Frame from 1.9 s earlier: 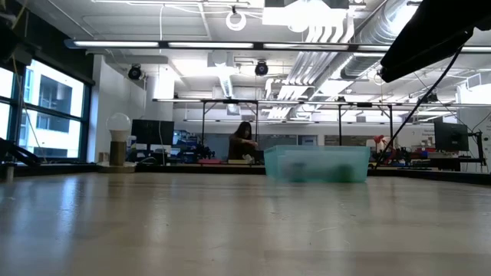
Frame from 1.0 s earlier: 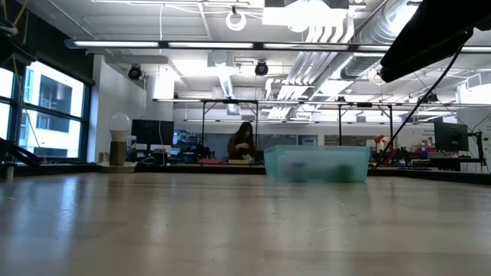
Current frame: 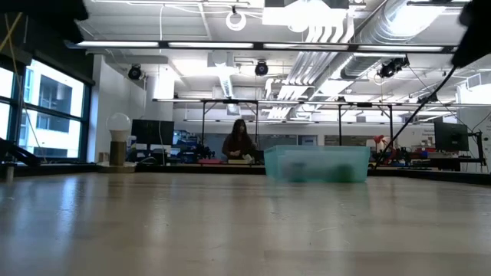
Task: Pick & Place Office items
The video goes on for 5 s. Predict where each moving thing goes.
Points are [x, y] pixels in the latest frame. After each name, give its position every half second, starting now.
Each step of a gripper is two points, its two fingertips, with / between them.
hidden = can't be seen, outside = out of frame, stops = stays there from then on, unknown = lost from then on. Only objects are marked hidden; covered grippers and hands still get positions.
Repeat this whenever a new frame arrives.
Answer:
robot's left gripper: [80, 41]/[84, 21] [123, 34]/[120, 4] [131, 54]/[126, 25] [141, 56]/[134, 31] [141, 57]/[134, 33] [165, 64]/[166, 45] [170, 65]/[173, 46] [169, 64]/[172, 45] [173, 60]/[177, 37] [176, 60]/[181, 37] [177, 61]/[182, 38]
robot's right gripper: [485, 17]/[449, 71] outside outside outside outside outside outside outside outside outside/[473, 159] outside/[448, 175]

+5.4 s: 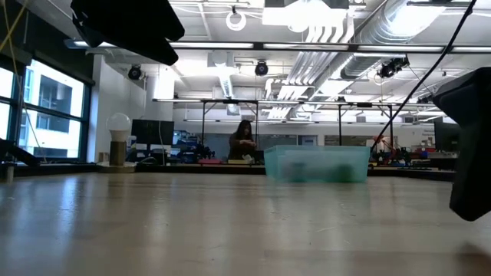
red block: hidden hidden hidden [478, 101] [364, 45] [327, 102] [316, 163] [317, 173] stops
robot's left gripper: [177, 60]/[182, 38] [177, 60]/[183, 38] [178, 60]/[183, 38] [176, 60]/[182, 37] [185, 49]/[193, 19] [186, 47]/[195, 16] [183, 49]/[186, 18] [183, 49]/[186, 18] [193, 54]/[198, 27] outside outside
robot's right gripper: outside/[462, 216] outside/[486, 221] outside outside [358, 28]/[358, 37] [320, 103]/[326, 104] [311, 152]/[319, 152] [308, 151]/[321, 153] [322, 71]/[335, 85] [376, 24]/[365, 62] outside/[345, 13]

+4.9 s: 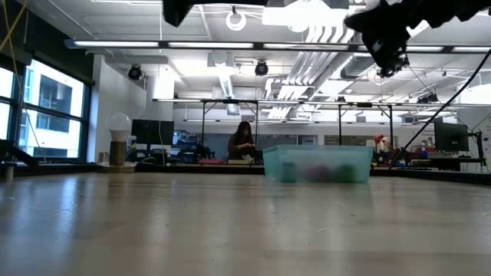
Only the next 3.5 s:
robot's left gripper: outside outside outside [134, 35]/[134, 35] [119, 42]/[119, 42] [96, 49]/[96, 49] [93, 70]/[93, 70] [81, 52]/[81, 52]
robot's right gripper: outside/[347, 27] outside [400, 32]/[400, 32] [421, 17]/[421, 17] [412, 67]/[412, 67] [414, 67]/[414, 67] [414, 73]/[414, 73] [416, 82]/[416, 82]

